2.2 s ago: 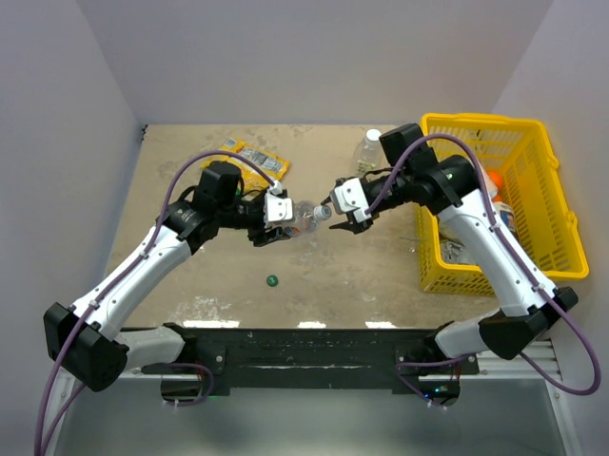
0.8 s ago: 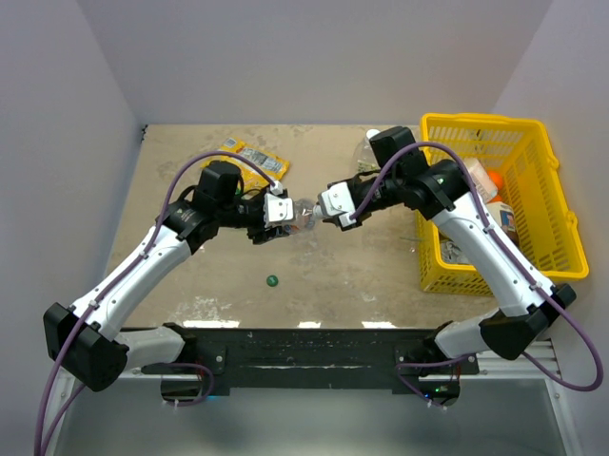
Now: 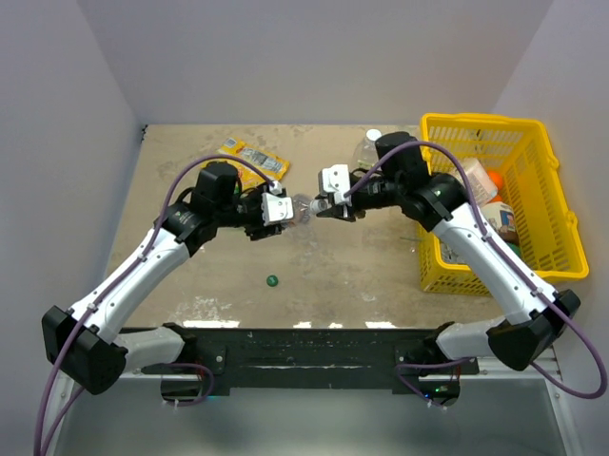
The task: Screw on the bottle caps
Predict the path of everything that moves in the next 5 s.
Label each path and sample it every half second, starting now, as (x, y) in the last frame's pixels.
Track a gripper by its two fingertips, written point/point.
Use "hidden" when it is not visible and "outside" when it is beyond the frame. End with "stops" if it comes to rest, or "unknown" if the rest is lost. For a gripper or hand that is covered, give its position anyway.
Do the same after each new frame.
small clear water bottle: (300, 210) (291, 186) (287, 168) (285, 171) (298, 197) (308, 213) (309, 215) (309, 218) (309, 219) (307, 210) (295, 205)
white bottle cap: (317, 206) (311, 181) (308, 162) (304, 164) (315, 190) (327, 207) (328, 210) (328, 215) (328, 216) (321, 208) (311, 203)
robot's left gripper: (282, 202)/(285, 226) (273, 180)/(283, 204) (268, 161)/(282, 180) (265, 162)/(280, 182) (288, 201)/(294, 225) (296, 207)/(300, 231) (296, 210)/(298, 235) (296, 210)/(298, 235) (296, 210)/(298, 235) (293, 203)/(296, 228) (276, 195)/(284, 218)
robot's right gripper: (316, 214)/(315, 201) (306, 190)/(310, 179) (304, 157)/(310, 153) (311, 139)/(329, 135) (344, 179)/(348, 147) (342, 227)/(335, 197) (336, 221)/(330, 195) (332, 225)/(324, 206) (329, 222)/(324, 209) (323, 218)/(319, 205) (310, 209)/(311, 197)

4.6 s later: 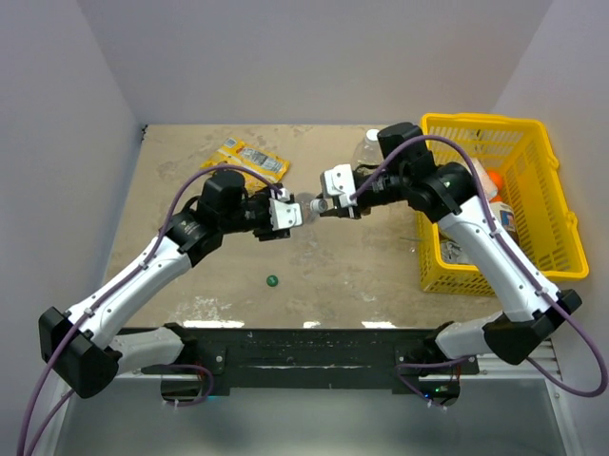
small clear water bottle: (305, 207) (290, 204) (286, 203) (324, 192) (357, 199) (367, 211) (363, 212) (357, 209) (354, 208) stops
white bottle cap: (319, 205) (308, 202) (307, 201) hidden hidden hidden hidden hidden hidden hidden (356, 189)
robot's left gripper: (289, 199)/(293, 224) (273, 196)/(281, 219) (268, 195)/(277, 216) (277, 189)/(292, 225) (275, 196)/(292, 233) (273, 203)/(290, 239) (271, 202)/(288, 237) (271, 202)/(289, 238) (270, 202)/(288, 237) (271, 203)/(289, 238) (257, 189)/(280, 223)
robot's right gripper: (319, 214)/(316, 201) (308, 210)/(309, 199) (307, 206)/(311, 198) (341, 192)/(345, 183) (371, 199)/(371, 188) (382, 217)/(380, 207) (375, 216)/(373, 206) (360, 209)/(358, 192) (357, 213)/(357, 192) (354, 215)/(356, 187) (334, 196)/(340, 164)

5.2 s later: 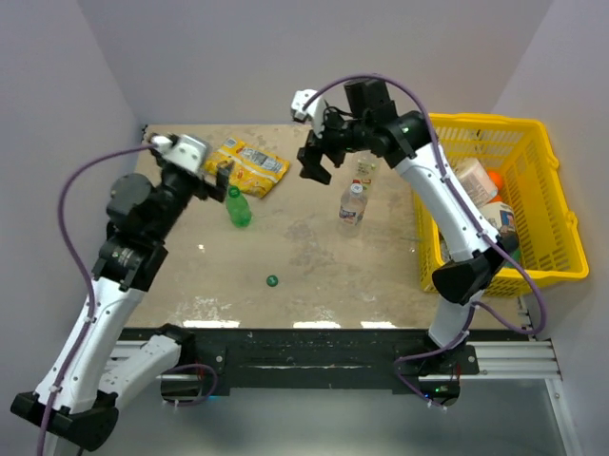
green plastic bottle: (238, 207) (238, 207) (238, 207) (238, 207) (239, 205) (246, 189) (248, 184) (240, 204) (236, 201) (235, 207) (227, 200)
robot's left gripper: (190, 138)/(232, 159) (107, 137)/(152, 131) (115, 146)/(159, 142) (121, 150)/(164, 146) (124, 153)/(166, 149) (178, 174)/(210, 194) (218, 193)/(238, 223) (231, 189)/(249, 219) (242, 198)/(252, 218) (239, 206)/(249, 226) (227, 200)/(241, 218)
robot's right gripper: (300, 175)/(311, 140) (228, 201)/(242, 178) (219, 197)/(233, 176) (222, 195)/(234, 178) (227, 198)/(233, 189) (241, 190)/(246, 181) (247, 173)/(252, 163) (239, 190)/(242, 181) (237, 190)/(240, 181) (282, 174)/(292, 150) (294, 290)/(289, 274)

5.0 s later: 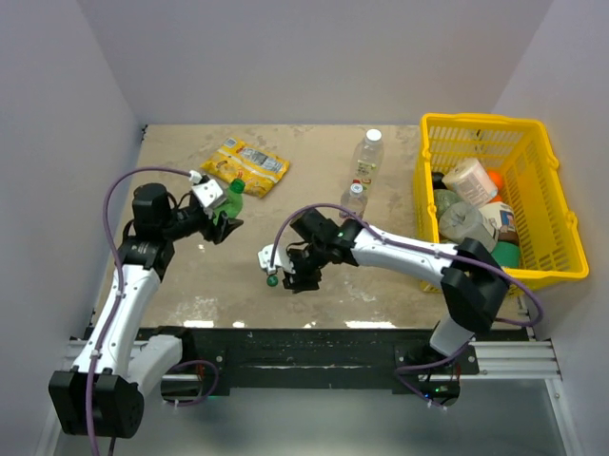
green plastic bottle: (228, 201) (206, 182) (203, 180) (201, 181) (203, 182) (215, 191) (231, 206) (239, 208) (240, 205) (239, 202) (238, 198)
green bottle cap: (272, 280) (272, 280) hidden hidden hidden hidden (282, 196) (272, 201) (263, 200) (260, 195) (256, 190)
robot's left gripper: (229, 201)/(242, 220) (204, 188)/(224, 199) (199, 186)/(220, 196) (199, 188)/(220, 197) (199, 189)/(220, 198) (212, 195)/(229, 210) (232, 199)/(238, 223) (244, 198)/(248, 223) (245, 193)/(251, 219) (243, 190)/(250, 215) (242, 186)/(250, 212)
robot's right gripper: (294, 291)/(289, 274) (276, 281)/(270, 264) (276, 291)/(269, 276) (273, 288)/(267, 276) (273, 287)/(269, 278) (276, 247)/(274, 237) (281, 204)/(281, 191) (270, 205)/(270, 192) (263, 206)/(263, 193) (258, 200)/(258, 187) (256, 198)/(256, 185)

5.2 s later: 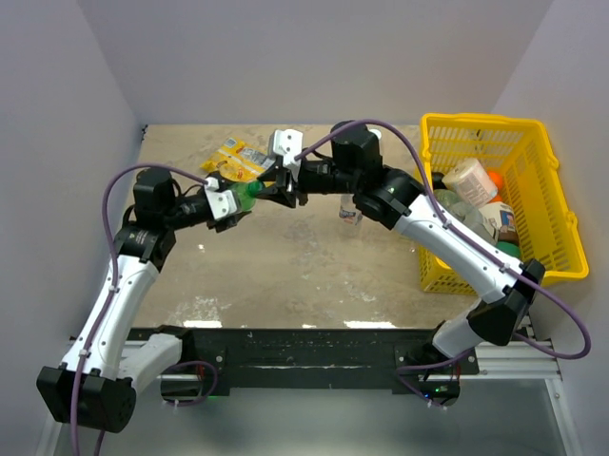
green plastic bottle: (238, 197) (235, 185) (234, 177) (234, 170) (231, 169) (236, 178) (249, 187) (263, 199) (269, 203) stops
green bottle cap: (255, 188) (254, 179) (254, 174) (254, 165) (250, 159) (251, 163) (263, 172) (279, 187) (288, 196) (291, 202) (291, 204)
robot's left gripper: (243, 184)/(251, 209) (234, 171)/(246, 195) (228, 163)/(241, 185) (226, 156)/(240, 177) (218, 155)/(235, 174) (234, 171)/(252, 191) (250, 178)/(265, 199) (266, 192)/(274, 217) (273, 189)/(276, 215) (275, 197)/(275, 223) (275, 197)/(275, 223)
robot's right gripper: (255, 195)/(256, 182) (253, 184)/(258, 174) (254, 177)/(260, 170) (257, 162)/(264, 160) (253, 153)/(260, 152) (254, 156)/(261, 153) (258, 131)/(281, 122) (317, 160)/(323, 131) (312, 212)/(305, 177) (301, 211)/(293, 181) (296, 216)/(288, 194)

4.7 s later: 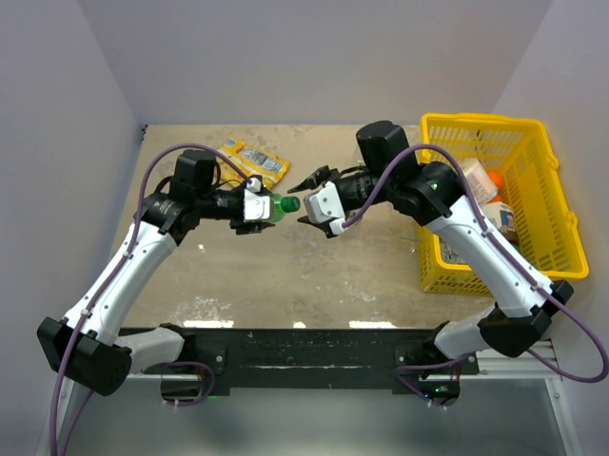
green plastic bottle: (270, 207) (270, 207) (270, 207) (268, 205) (261, 195) (253, 177) (246, 178) (257, 192) (276, 208) (280, 212) (280, 213)
green bottle cap: (291, 204) (291, 204) (289, 204) (287, 203) (281, 196) (278, 175) (278, 180) (285, 193) (297, 207) (301, 212) (301, 213)
robot's left gripper: (275, 197)/(275, 223) (276, 197)/(276, 224) (276, 196)/(276, 222) (275, 193)/(275, 220) (263, 182)/(267, 208) (248, 156)/(259, 178) (236, 155)/(242, 170) (244, 165)/(251, 185) (278, 193)/(280, 220) (280, 201)/(280, 227) (280, 200)/(280, 226)
robot's right gripper: (298, 218)/(289, 192) (297, 214)/(289, 193) (293, 215)/(286, 197) (290, 211)/(285, 197) (281, 203)/(279, 190) (277, 177)/(281, 168) (274, 180)/(277, 178) (308, 129)/(317, 113) (325, 218)/(320, 183) (303, 221)/(296, 196) (300, 218)/(296, 205)

